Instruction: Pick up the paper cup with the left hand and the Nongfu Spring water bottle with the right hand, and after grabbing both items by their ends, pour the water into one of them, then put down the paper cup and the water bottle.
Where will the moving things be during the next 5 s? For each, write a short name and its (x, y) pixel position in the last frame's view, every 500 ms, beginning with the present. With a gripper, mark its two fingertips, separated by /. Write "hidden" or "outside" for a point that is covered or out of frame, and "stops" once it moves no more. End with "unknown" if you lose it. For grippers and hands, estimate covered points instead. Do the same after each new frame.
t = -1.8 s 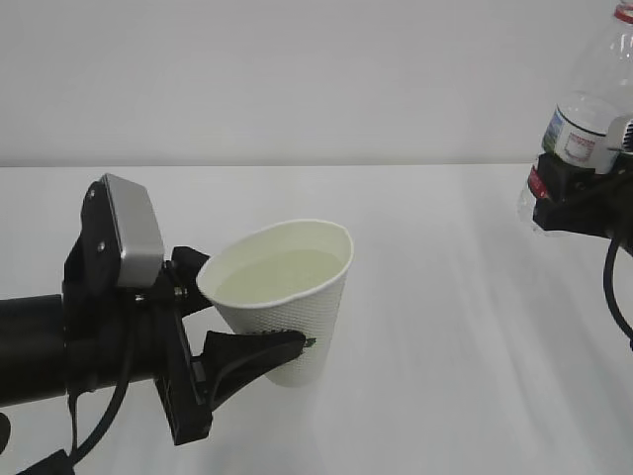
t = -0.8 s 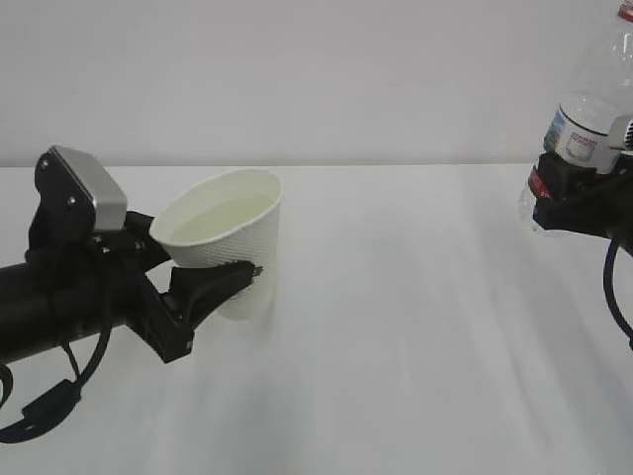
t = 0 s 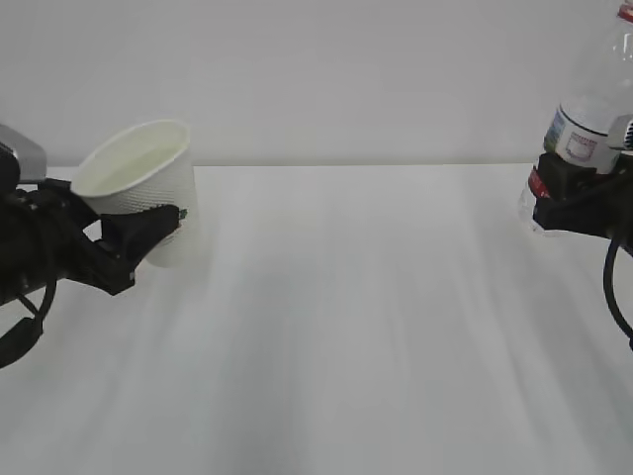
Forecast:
white paper cup: (144, 188) (96, 171) (68, 168) (56, 182) (32, 175) (24, 159) (40, 174) (52, 182) (65, 191) (73, 196) (77, 196)
robot's left gripper: (135, 194)/(173, 213) (85, 178)/(124, 191) (56, 171)/(98, 180) (53, 198)/(94, 201) (8, 196)/(51, 195) (14, 177)/(55, 176) (35, 188)/(73, 187) (52, 205)/(88, 205) (54, 204)/(92, 205) (51, 205)/(98, 205) (49, 200)/(97, 201)

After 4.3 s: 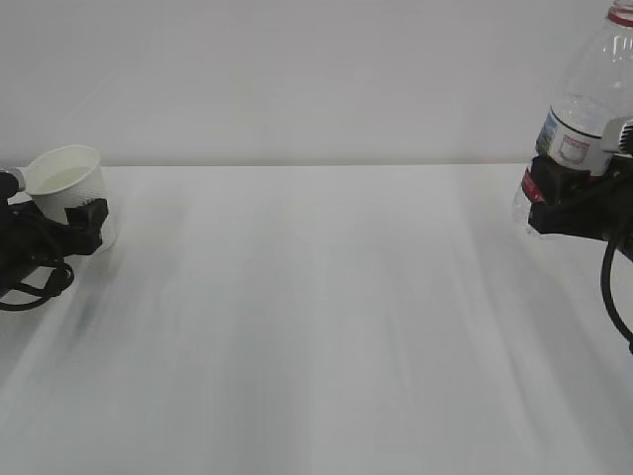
clear water bottle with red label: (582, 125) (581, 124) (581, 124) (580, 124) (580, 124) (580, 124) (580, 123) (581, 122) (580, 119) (577, 118) (559, 111)
robot's left gripper: (51, 205)/(98, 205) (48, 201)/(96, 202) (58, 202)/(108, 205) (57, 206)/(109, 210) (53, 223)/(106, 226) (25, 226)/(82, 228) outside/(54, 201) outside/(50, 205) stops
robot's right gripper: (541, 169)/(583, 162) (541, 169)/(583, 162) (541, 169)/(583, 162) (540, 169)/(582, 161) (539, 168)/(581, 161) (539, 168)/(580, 161) (540, 168)/(581, 161) (540, 168)/(581, 161) (535, 145)/(577, 136) (536, 163)/(577, 155) (522, 157)/(561, 150)

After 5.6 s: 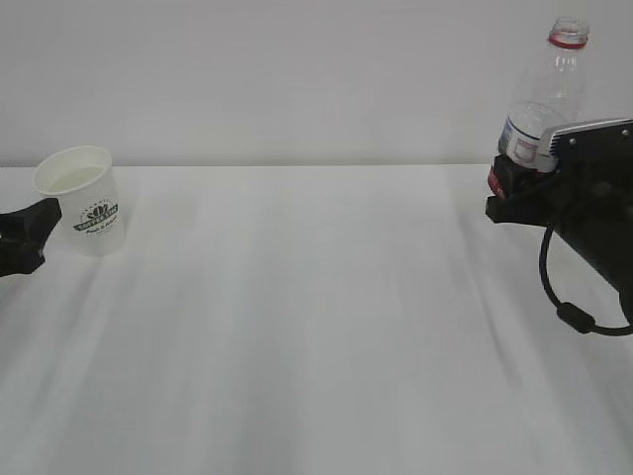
clear water bottle with red label: (537, 127) (521, 145) (516, 158) (512, 167) stops
robot's left gripper: outside/(49, 206) (2, 203)/(55, 208) (3, 203)/(55, 208) (3, 203)/(55, 208) (3, 203)/(55, 208) (5, 209)/(56, 214) outside/(50, 205) outside/(22, 164) outside outside outside
robot's right gripper: (504, 166)/(541, 159) (491, 179)/(525, 172) (490, 193)/(523, 187) (483, 197)/(529, 191) (482, 196)/(531, 190) (488, 225)/(537, 221) (511, 212)/(565, 208) (535, 193)/(594, 188) (565, 137)/(628, 132) (594, 104)/outside (630, 74)/outside

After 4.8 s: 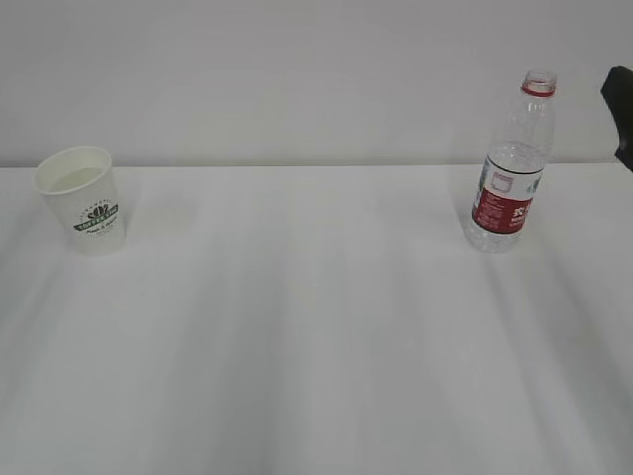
robot's right gripper: (611, 88)/outside outside outside outside outside outside outside stops

